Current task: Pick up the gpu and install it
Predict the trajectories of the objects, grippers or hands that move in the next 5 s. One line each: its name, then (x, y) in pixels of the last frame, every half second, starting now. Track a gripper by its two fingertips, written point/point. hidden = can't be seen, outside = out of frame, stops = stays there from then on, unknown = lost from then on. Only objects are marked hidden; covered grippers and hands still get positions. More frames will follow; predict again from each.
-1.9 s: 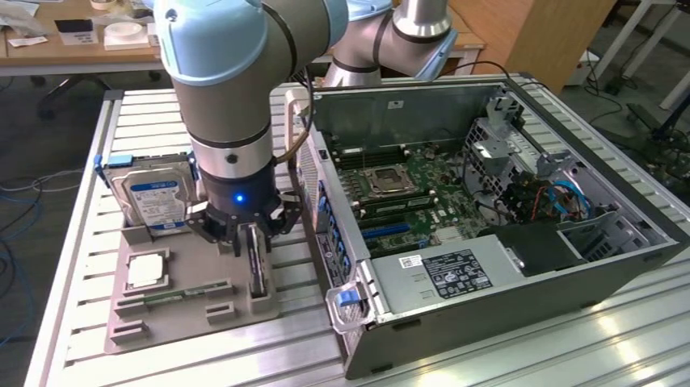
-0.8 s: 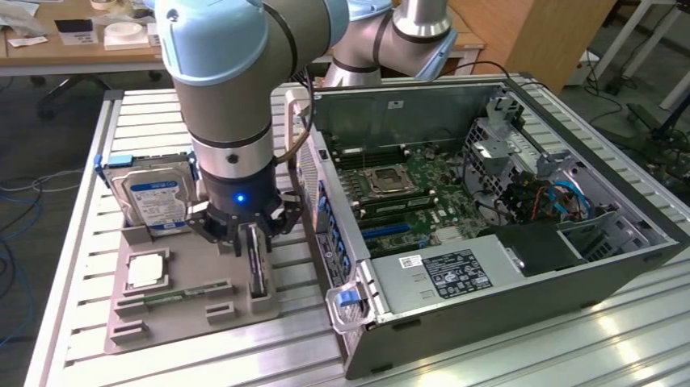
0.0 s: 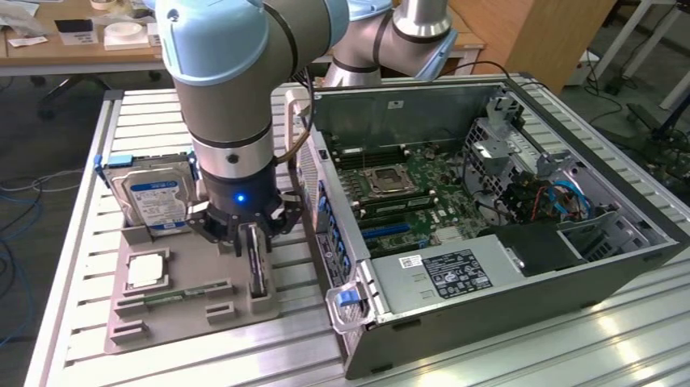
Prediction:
gripper: (268, 248)/(240, 251) (263, 249)/(246, 251) (263, 249)/(246, 251) (263, 249)/(246, 251) (263, 249)/(246, 251) (261, 249)/(249, 251) (261, 249)/(249, 251) (261, 248)/(248, 250) (260, 245)/(248, 247) (260, 241)/(247, 243) (259, 236)/(246, 239)

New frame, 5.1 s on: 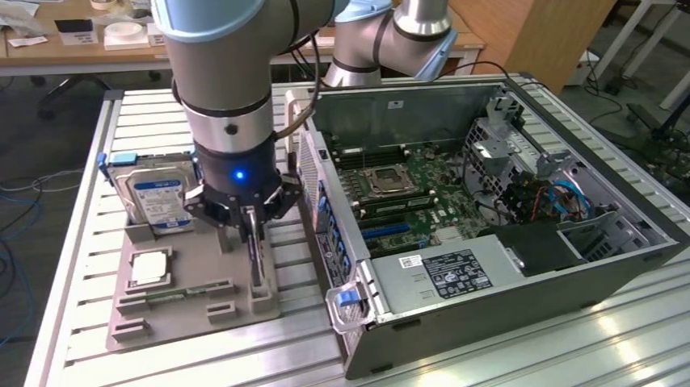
graphics card: (254, 238) (253, 231) (252, 223) (251, 214) (250, 208) (249, 201) (247, 194) (247, 186) (245, 178) (244, 171) (244, 166)
gripper: (259, 236)/(246, 238) (259, 230)/(245, 232) (258, 221)/(244, 223) (257, 213)/(242, 215) (256, 206)/(241, 208) (255, 199)/(240, 201) (254, 192)/(239, 194) (253, 183)/(237, 185) (252, 175)/(236, 177) (251, 169)/(235, 171) (251, 164)/(234, 165)

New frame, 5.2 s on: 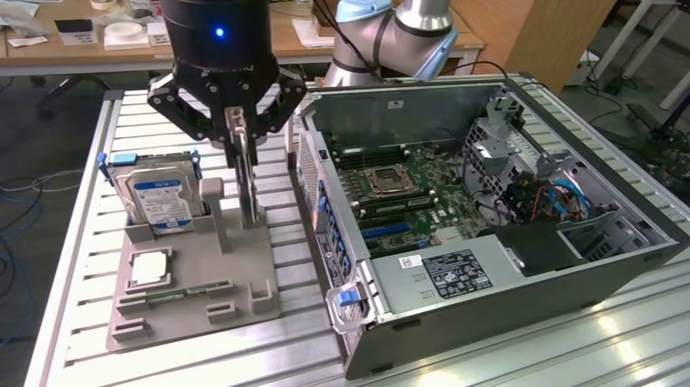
graphics card: (244, 163) (243, 160) (243, 159) (243, 157) (243, 156) (244, 156) (254, 155) (266, 153) (277, 152) (289, 151) (307, 148)
gripper: (250, 161)/(234, 163) (250, 157)/(233, 159) (250, 157)/(233, 159) (250, 156)/(233, 158) (250, 154)/(233, 155) (251, 153)/(234, 155) (258, 153)/(241, 154) (268, 151)/(252, 153) (281, 150)/(265, 151) (294, 148)/(278, 150) (310, 146)/(294, 148)

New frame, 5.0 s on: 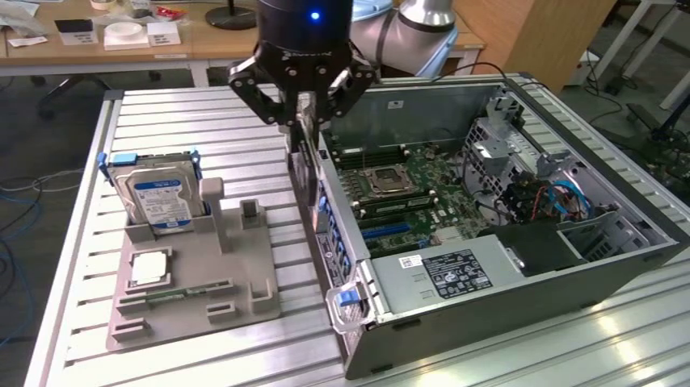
graphics card: (307, 148) (326, 146) (345, 144) (363, 141) (380, 138) (396, 135) (413, 133) (428, 130) (443, 128) (456, 126) (469, 124)
gripper: (310, 146)/(294, 148) (327, 144)/(312, 146) (345, 142)/(330, 143) (363, 139)/(349, 141) (381, 137)/(367, 138) (399, 135)/(385, 136) (416, 133)/(403, 134) (432, 131)/(420, 132) (448, 129)/(436, 130) (464, 127)/(452, 128) (479, 125)/(468, 127)

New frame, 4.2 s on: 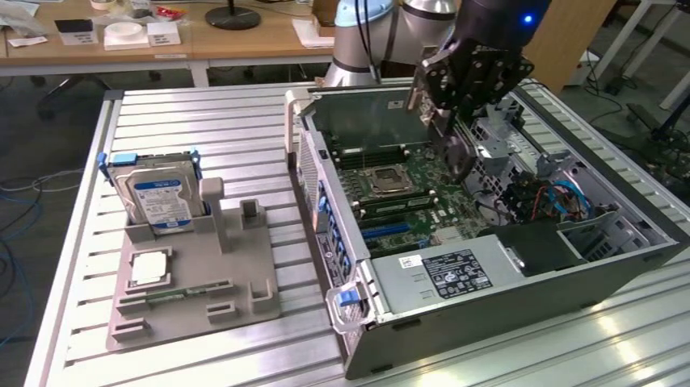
graphics card: (448, 127) (461, 125) (474, 123) (487, 121) (499, 119) (508, 117) (512, 116) (515, 116) stops
gripper: (455, 128)/(443, 129) (470, 126)/(458, 128) (485, 125)/(474, 126) (496, 124)/(484, 125) (508, 122)/(497, 123) (520, 121)/(509, 122) (522, 121)/(512, 122) (526, 121)/(516, 122) stops

